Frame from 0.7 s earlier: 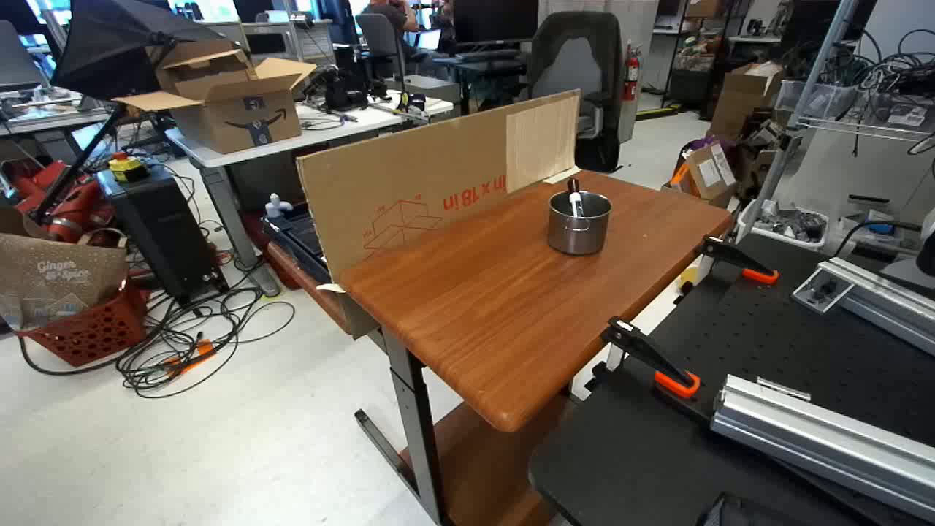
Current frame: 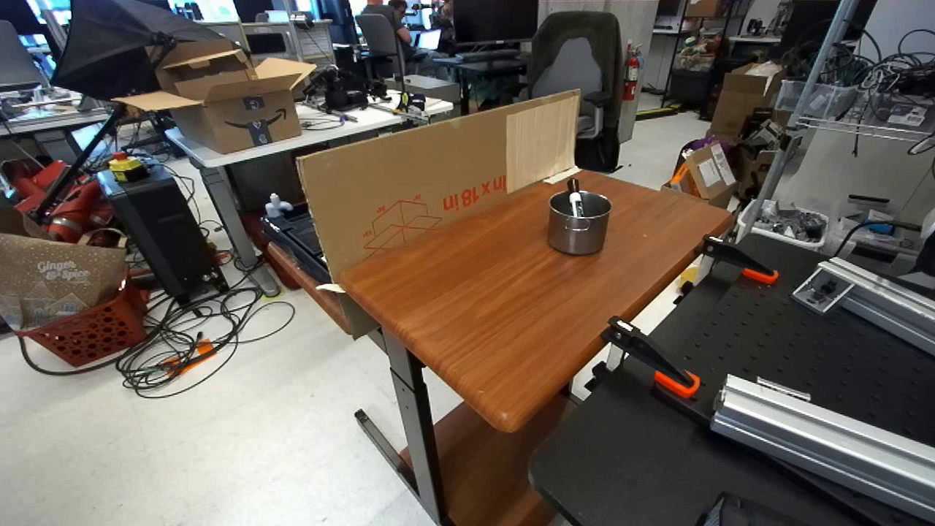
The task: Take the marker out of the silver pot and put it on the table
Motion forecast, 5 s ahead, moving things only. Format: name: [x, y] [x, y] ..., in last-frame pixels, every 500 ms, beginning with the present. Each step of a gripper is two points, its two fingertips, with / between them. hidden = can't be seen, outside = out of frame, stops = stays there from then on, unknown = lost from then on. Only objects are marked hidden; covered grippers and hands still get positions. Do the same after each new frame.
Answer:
gripper: outside outside outside outside outside outside [735, 14]/[690, 13] [661, 104]/[608, 99] [624, 142]/[569, 138] [606, 170]/[552, 168] [599, 184]/[547, 184]

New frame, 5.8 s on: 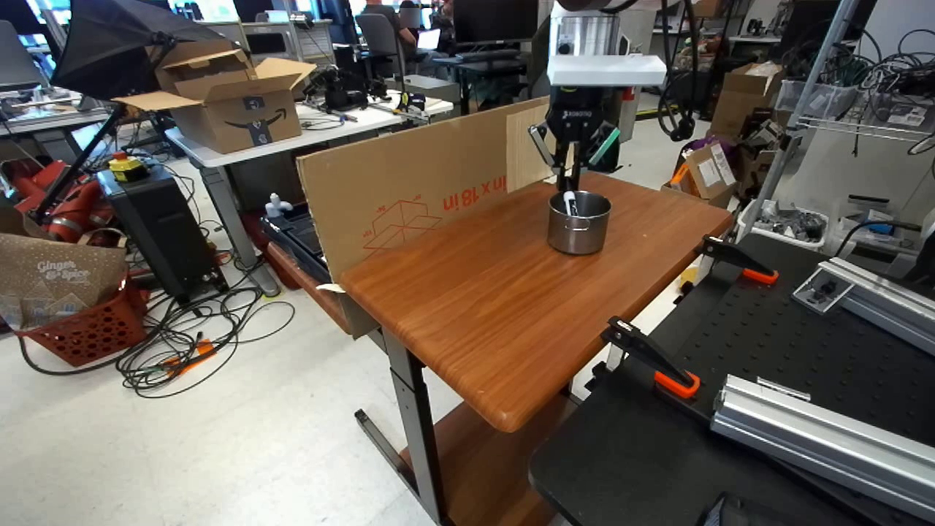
white marker with black cap: [573, 212] [577, 180] [605, 140] [626, 135] [613, 162] [597, 183] [590, 192] stops
gripper: [574, 190]/[563, 190] [574, 156]/[563, 157] [609, 109]/[598, 109] [631, 109]/[620, 110] [609, 144]/[600, 145] [592, 170]/[584, 171] [583, 186]/[575, 188] [585, 183]/[564, 188] [594, 177]/[556, 185] [601, 151]/[562, 159] [620, 121]/[577, 128]

